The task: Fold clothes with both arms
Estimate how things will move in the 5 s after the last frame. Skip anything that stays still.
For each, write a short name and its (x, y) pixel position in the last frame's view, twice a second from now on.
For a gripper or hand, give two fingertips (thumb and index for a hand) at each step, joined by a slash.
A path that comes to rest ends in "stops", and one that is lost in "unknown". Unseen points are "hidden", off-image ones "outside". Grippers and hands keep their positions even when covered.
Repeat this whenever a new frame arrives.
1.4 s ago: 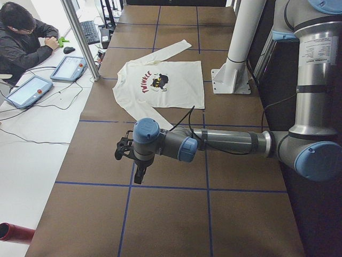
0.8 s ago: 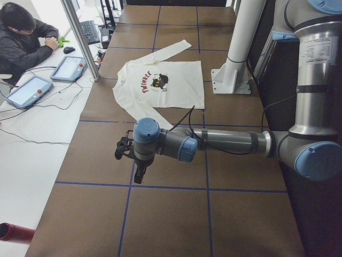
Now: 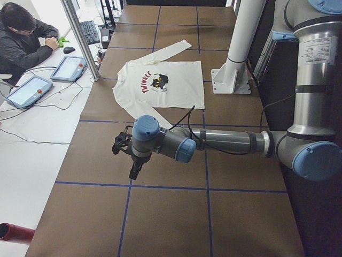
robot's right gripper: outside (160, 4)/(158, 0) (166, 23)/(166, 20) (175, 35)/(176, 33) (180, 40)/(181, 37) (183, 40)/(184, 38) (184, 41)/(185, 39) (184, 42)/(185, 40) (184, 42)/(185, 40) (183, 40)/(183, 40) (178, 34)/(178, 34)

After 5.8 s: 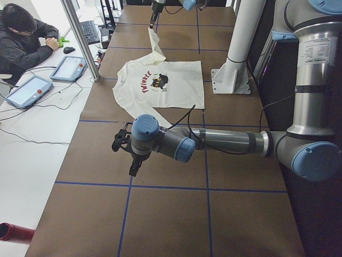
robot's left gripper: (135, 172)/(143, 154) (135, 172)/(143, 154) (135, 172)/(143, 154) (135, 172)/(143, 154) (133, 170)/(141, 153) (118, 152)/(131, 137) (119, 133)/(133, 120) (141, 134)/(153, 123) (163, 136)/(172, 126) (179, 142)/(188, 133) (183, 144)/(192, 136)
robot's right gripper: (151, 29)/(151, 29) (138, 43)/(138, 42) (138, 72)/(138, 72) (138, 81)/(138, 80) (135, 82)/(137, 78) (125, 69)/(130, 62) (126, 48)/(129, 41) (134, 31)/(134, 25) (146, 20)/(144, 15) (151, 16)/(149, 11) (152, 16)/(150, 11)

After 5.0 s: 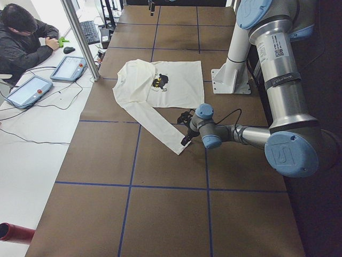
cream long-sleeve printed shirt: (156, 94) (156, 94) (155, 94) (155, 93) (155, 92) (155, 91) (156, 87) (156, 86) stops
robot's left gripper: (183, 144)/(192, 136) (184, 145)/(191, 138) (184, 146)/(191, 139) (185, 144)/(188, 142) (179, 140)/(179, 139) (155, 125)/(155, 125) (132, 89)/(132, 88) (125, 60)/(125, 60) (142, 56)/(142, 56) (150, 56)/(151, 56) (146, 53)/(151, 47)

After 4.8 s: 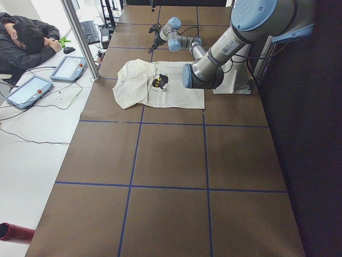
human hand on the right: (45, 40)/(51, 43) (46, 40)/(51, 43) (46, 40)/(51, 44) (46, 40)/(49, 44) (46, 41)/(46, 46) (46, 41)/(43, 47) stops
robot's left gripper: (149, 53)/(152, 49) (139, 59)/(146, 52) (128, 73)/(136, 66) (117, 91)/(128, 85) (115, 99)/(127, 93) stops
robot's right gripper: (153, 12)/(151, 7) (151, 18)/(148, 12) (149, 31)/(145, 25) (151, 48)/(147, 41) (149, 65)/(147, 57) (150, 73)/(148, 65) (150, 76)/(148, 69) (151, 77)/(149, 70) (151, 77)/(150, 71) (148, 72)/(148, 72) (140, 64)/(140, 64)

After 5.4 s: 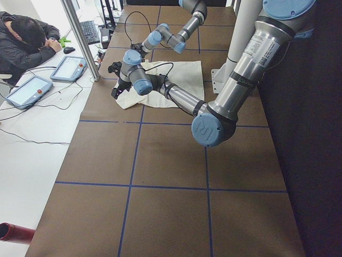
robot's left gripper: (116, 98)/(127, 91) (116, 98)/(127, 91) (123, 96)/(132, 87) (153, 92)/(159, 82) (180, 97)/(181, 85) (197, 106)/(196, 97) (201, 109)/(199, 102) (202, 110)/(200, 103) (202, 109)/(201, 104) (202, 106)/(201, 106) (202, 102)/(202, 102)
robot's right gripper: (136, 59)/(136, 59) (136, 62)/(134, 56) (141, 63)/(140, 55) (165, 58)/(166, 52) (187, 58)/(189, 54) (192, 56)/(194, 54) (192, 56)/(194, 54) (192, 56)/(194, 54) (192, 57)/(194, 54) (192, 57)/(194, 55) (194, 61)/(197, 58)

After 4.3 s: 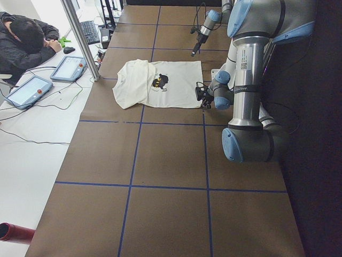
cream long-sleeve printed shirt: (157, 85) (157, 84) (157, 84) (159, 84) (163, 82) (167, 80) (168, 81) (166, 83) (161, 86) stops
human hand on the left: (56, 41)/(61, 46) (56, 41)/(61, 46) (56, 41)/(61, 46) (54, 41)/(59, 45) (50, 39)/(55, 42) (45, 36)/(51, 38) (29, 38)/(34, 40) (18, 48)/(23, 50) (25, 64)/(29, 66) stops
human hand on the right: (46, 41)/(44, 46) (45, 41)/(42, 46) (44, 42)/(41, 47) (43, 41)/(39, 47) (41, 40)/(37, 45) (40, 38)/(36, 43) (31, 37)/(28, 40) (24, 35)/(22, 39) outside outside outside
robot's left gripper: (202, 106)/(202, 106) (202, 104)/(202, 103) (202, 102)/(202, 102) (202, 102)/(202, 102) (202, 100)/(202, 99) (210, 77)/(210, 77) (211, 60)/(211, 60) (179, 64)/(179, 64) (158, 75)/(158, 75) (146, 93)/(146, 92) (144, 101)/(144, 100)
robot's right gripper: (192, 57)/(194, 54) (193, 59)/(196, 57) (197, 62)/(199, 60) (199, 63)/(201, 62) (199, 61)/(199, 61) (203, 44)/(203, 44) (201, 33)/(201, 33) (176, 33)/(176, 33) (155, 41)/(155, 41) (146, 54)/(146, 54) (147, 58)/(147, 58)

